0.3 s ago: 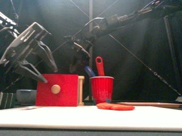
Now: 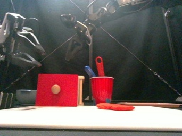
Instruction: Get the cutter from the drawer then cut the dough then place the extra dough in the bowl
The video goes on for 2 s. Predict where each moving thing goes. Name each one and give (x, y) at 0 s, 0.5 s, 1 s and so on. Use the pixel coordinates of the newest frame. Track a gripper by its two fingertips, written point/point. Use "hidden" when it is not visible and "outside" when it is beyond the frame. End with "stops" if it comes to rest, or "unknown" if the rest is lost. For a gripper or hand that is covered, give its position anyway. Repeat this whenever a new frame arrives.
robot's left gripper: (37, 62)/(40, 46) (35, 60)/(36, 43) (34, 61)/(35, 45) (34, 62)/(35, 46) (35, 62)/(36, 47)
robot's right gripper: (66, 53)/(67, 55) (61, 63)/(64, 67) (58, 73)/(61, 76) (60, 61)/(62, 63) (94, 31)/(94, 36)

